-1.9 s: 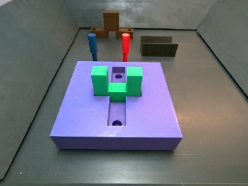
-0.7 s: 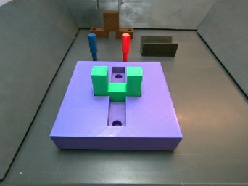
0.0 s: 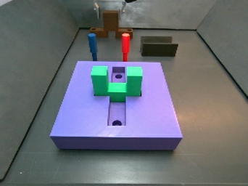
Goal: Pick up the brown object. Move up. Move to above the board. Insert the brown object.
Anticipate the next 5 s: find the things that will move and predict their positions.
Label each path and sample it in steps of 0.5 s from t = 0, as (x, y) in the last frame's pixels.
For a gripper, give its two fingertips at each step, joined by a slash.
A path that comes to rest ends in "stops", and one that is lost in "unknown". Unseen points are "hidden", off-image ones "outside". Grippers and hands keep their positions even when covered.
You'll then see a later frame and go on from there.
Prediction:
brown T-shaped block: (111, 27) (111, 27) (110, 26) (109, 25) (108, 26) (107, 15) hidden hidden hidden hidden hidden
gripper: (119, 18)/(99, 17) (116, 20)/(104, 19) (114, 20)/(105, 19) (112, 19)/(103, 19) (112, 20)/(103, 19) (112, 7)/(102, 7) outside outside outside outside outside

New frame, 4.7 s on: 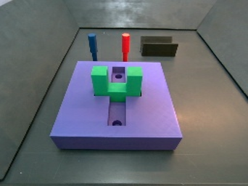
brown T-shaped block: hidden hidden hidden hidden (133, 5) (147, 28) (147, 38) (140, 43) (130, 50) (121, 57) (111, 63)
gripper: outside outside outside outside outside (151, 7)/(139, 1) (152, 18)/(142, 11) (142, 24)/(137, 15) (123, 34)/(123, 24) (119, 44)/(121, 34) (108, 47)/(110, 37)

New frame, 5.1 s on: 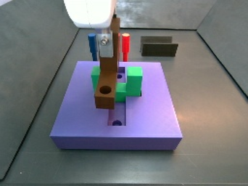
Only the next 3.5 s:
brown T-shaped block: (109, 65) (113, 74) (114, 77) (117, 82) (115, 85) (119, 86) (120, 88) (120, 92)
gripper: (108, 49)/(110, 39) (112, 59)/(114, 49) (114, 60)/(116, 50) (114, 69)/(116, 58) (115, 72)/(117, 61) (117, 72)/(119, 61) (120, 73)/(120, 62) (119, 80)/(120, 69)

